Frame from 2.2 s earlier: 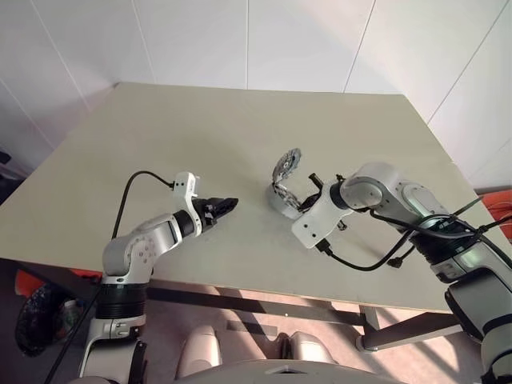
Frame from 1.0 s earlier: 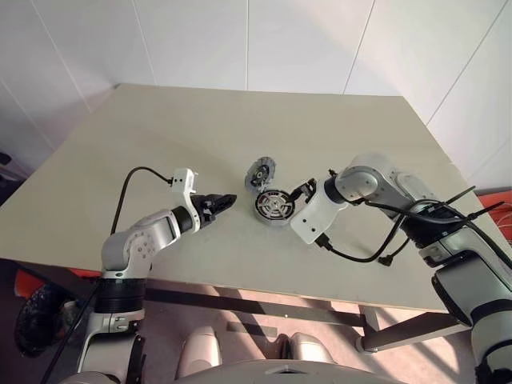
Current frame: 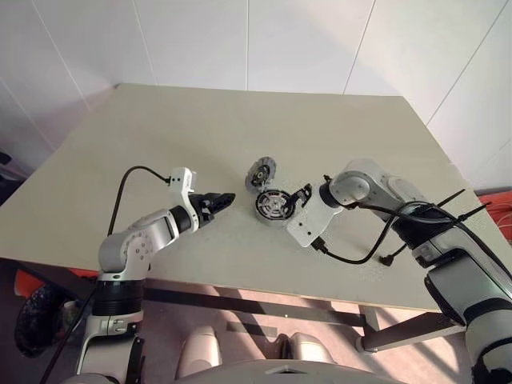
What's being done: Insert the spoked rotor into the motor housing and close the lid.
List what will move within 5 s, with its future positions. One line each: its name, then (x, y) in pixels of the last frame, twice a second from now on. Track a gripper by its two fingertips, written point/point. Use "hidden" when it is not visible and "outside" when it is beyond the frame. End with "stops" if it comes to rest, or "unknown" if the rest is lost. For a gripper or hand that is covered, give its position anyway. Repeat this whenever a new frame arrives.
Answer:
round gray motor housing with hinged lid: (269, 195) (269, 195) (269, 195) (268, 195) (266, 195) (264, 195) (277, 197) (294, 197) (300, 190) (314, 210) (294, 203)
left gripper: (235, 194)/(233, 198) (236, 194)/(234, 198) (236, 194)/(234, 198) (236, 194)/(234, 199) (237, 194)/(234, 199) (236, 195)/(234, 200) (237, 196)/(235, 201) (240, 198)/(237, 203) (244, 202)/(241, 207) (243, 206)/(241, 211) (238, 211)/(236, 216)
right gripper: (283, 209)/(289, 214) (284, 212)/(290, 217) (285, 213)/(291, 219) (284, 213)/(290, 219) (282, 213)/(290, 219) (277, 212)/(284, 219) (286, 214)/(293, 221) (301, 217)/(309, 222) (297, 215)/(305, 219) (294, 223)/(300, 225) (270, 211)/(274, 214)

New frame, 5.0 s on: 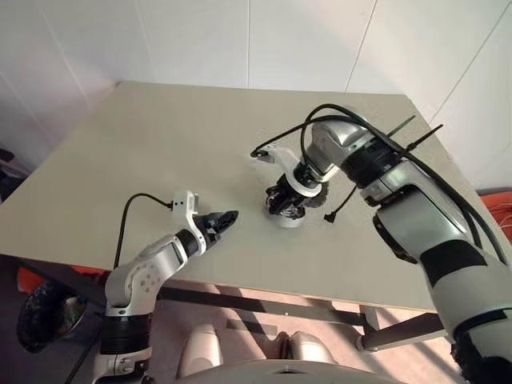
round gray motor housing with hinged lid: (294, 203) (285, 197) (272, 201) (274, 201) (275, 201) (277, 201) (276, 201) (275, 201) (271, 203) stops
left gripper: (238, 211)/(236, 216) (238, 214)/(236, 218) (237, 210)/(234, 214) (234, 201)/(231, 205) (231, 192)/(228, 196) (230, 186)/(227, 189) (228, 187)/(225, 190) (226, 188)/(224, 190) (217, 178)/(214, 181) (212, 169)/(210, 172) (222, 179)/(220, 182)
right gripper: (270, 211)/(274, 214) (256, 198)/(262, 201) (244, 191)/(251, 194) (269, 172)/(281, 168) (295, 152)/(311, 143) (310, 158)/(326, 140) (295, 167)/(305, 156) (280, 177)/(283, 171) (269, 187)/(271, 184) (263, 194)/(266, 191) (264, 188)/(266, 185)

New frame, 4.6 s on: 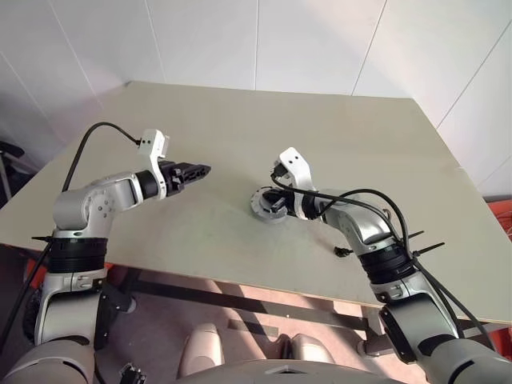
left gripper: (211, 167)/(209, 170) (225, 183)/(223, 186) (237, 198)/(235, 201) (239, 201)/(236, 204) (237, 199)/(235, 203) (235, 197)/(233, 200) (233, 196)/(230, 199) (231, 195)/(229, 198) stops
right gripper: (262, 196)/(265, 193) (268, 185)/(271, 181) (283, 177)/(288, 170) (268, 201)/(286, 180) (256, 205)/(273, 184) (256, 208)/(272, 188) (257, 204)/(272, 188) (258, 200)/(273, 184) (261, 201)/(276, 185) stops

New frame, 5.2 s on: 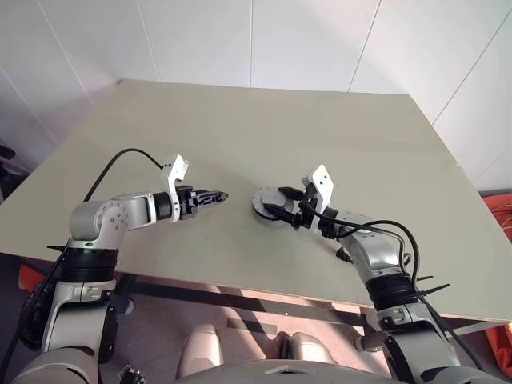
left gripper: (228, 194)/(226, 198) (228, 194)/(225, 198) (227, 194)/(225, 197) (240, 194)/(237, 199) (262, 195)/(257, 202) (284, 197)/(277, 205) (285, 196)/(279, 206) (284, 194)/(278, 206) (282, 194)/(276, 207) (279, 196)/(275, 207) (277, 196)/(273, 207)
right gripper: (263, 205)/(278, 188) (264, 206)/(278, 189) (266, 208)/(279, 189) (266, 209)/(280, 190) (266, 208)/(280, 190) (266, 208)/(281, 190) (267, 208)/(284, 188) (270, 200)/(287, 181) (282, 187)/(298, 176) (292, 185)/(304, 184) (291, 197)/(300, 201)

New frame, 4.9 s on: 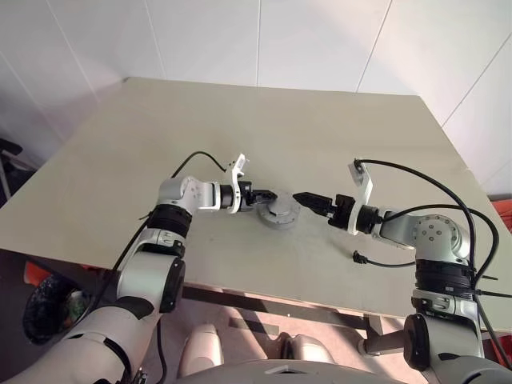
round gray motor housing with hinged lid: (278, 210) (278, 210) (274, 208) (267, 205) (266, 205) (264, 204) (262, 203) (259, 201) (259, 201) (259, 196) (258, 176)
left gripper: (278, 196)/(274, 207) (275, 196)/(271, 207) (271, 196)/(267, 207) (268, 194)/(263, 206) (268, 192)/(263, 204) (268, 190)/(263, 203) (268, 189)/(263, 201) (265, 183)/(260, 197) (264, 181)/(259, 195) (265, 179)/(259, 191) (260, 164)/(255, 175)
right gripper: (292, 196)/(301, 199) (288, 200)/(298, 209) (280, 198)/(292, 212) (271, 191)/(284, 210) (268, 190)/(282, 209) (266, 190)/(281, 209) (265, 190)/(280, 208) (269, 192)/(277, 202) (270, 192)/(277, 200) (270, 188)/(276, 196) (270, 170)/(274, 180)

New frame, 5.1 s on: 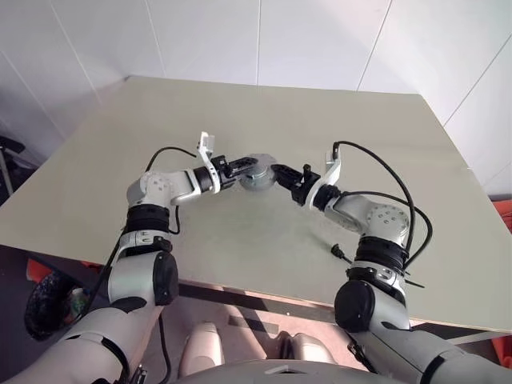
round gray motor housing with hinged lid: (258, 172) (259, 169) (258, 163) (257, 155) (254, 159) (253, 160) (253, 158) (244, 154) (209, 158) (181, 179) (184, 188)
left gripper: (258, 160)/(254, 171) (233, 156)/(230, 165) (229, 154)/(228, 167) (243, 154)/(245, 176) (250, 147)/(251, 171) (253, 144)/(252, 166) (253, 146)/(250, 164) (244, 143)/(242, 160) (209, 146)/(210, 164) (182, 167)/(183, 185) (188, 174)/(187, 192)
right gripper: (270, 166)/(274, 176) (272, 163)/(275, 173) (273, 158)/(275, 168) (272, 150)/(274, 162) (268, 154)/(272, 165) (267, 154)/(271, 166) (268, 149)/(273, 163) (279, 144)/(285, 162) (296, 142)/(304, 160) (303, 141)/(310, 158) (303, 141)/(310, 159)

